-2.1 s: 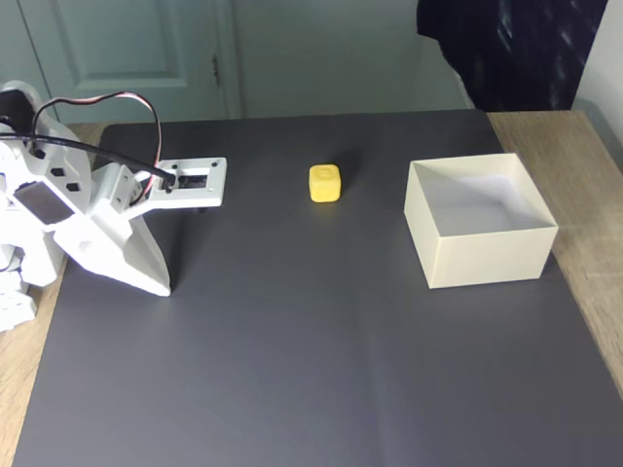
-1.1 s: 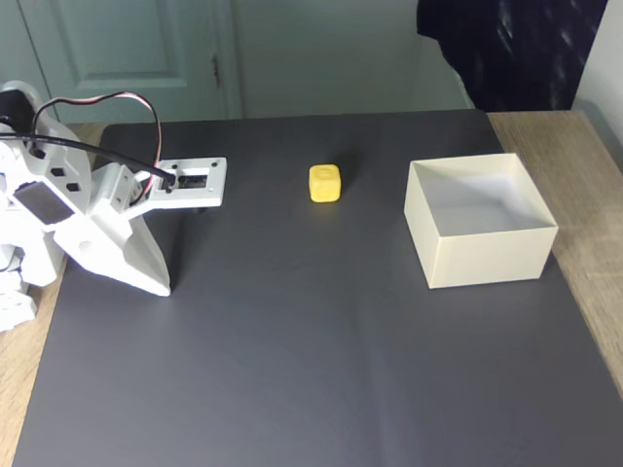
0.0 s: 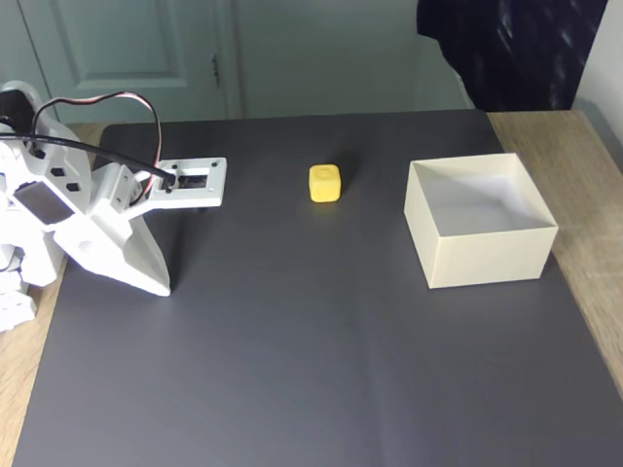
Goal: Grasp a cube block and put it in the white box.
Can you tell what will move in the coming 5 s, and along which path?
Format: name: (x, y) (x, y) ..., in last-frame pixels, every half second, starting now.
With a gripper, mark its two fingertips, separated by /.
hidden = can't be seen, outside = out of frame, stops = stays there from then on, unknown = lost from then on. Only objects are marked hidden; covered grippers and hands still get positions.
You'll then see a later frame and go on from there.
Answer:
gripper: (171, 290)/(171, 290) (171, 290)/(171, 290) (172, 284)/(172, 284) (173, 276)/(173, 275) (205, 244)/(207, 241) (273, 171)/(273, 171) (327, 157)/(335, 138) (343, 178)/(366, 133) (358, 192)/(386, 143) (358, 207)/(387, 159) (353, 206)/(376, 166)

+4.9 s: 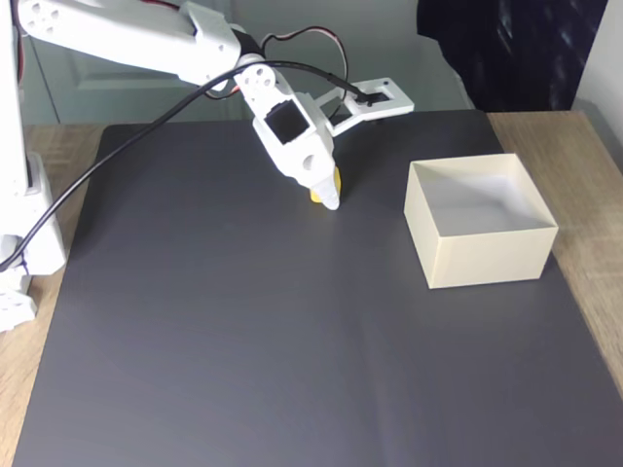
yellow cube: (325, 183) (325, 183) (323, 184) (333, 156) (362, 83) (407, 113) (451, 143) (471, 179) (454, 221) (461, 244) (461, 244)
gripper: (353, 205)/(378, 162) (354, 206)/(369, 181) (351, 206)/(359, 192) (357, 178)/(366, 162) (399, 89)/(406, 71) (462, 105)/(470, 85) (511, 145)/(522, 124) (531, 192)/(542, 173) (537, 193)/(554, 164) (534, 195)/(566, 141) (509, 175)/(521, 156)

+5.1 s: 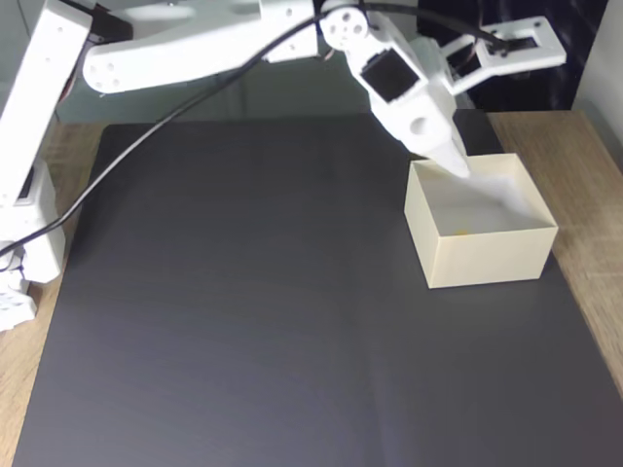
gripper: (500, 166)/(508, 153) (464, 91)/(464, 91) (351, 73)/(351, 73) (287, 130)/(287, 129) (252, 182)/(253, 182) (236, 205)/(236, 205) (221, 231)/(221, 230) (190, 252)/(190, 252) (176, 263)/(176, 263) stops

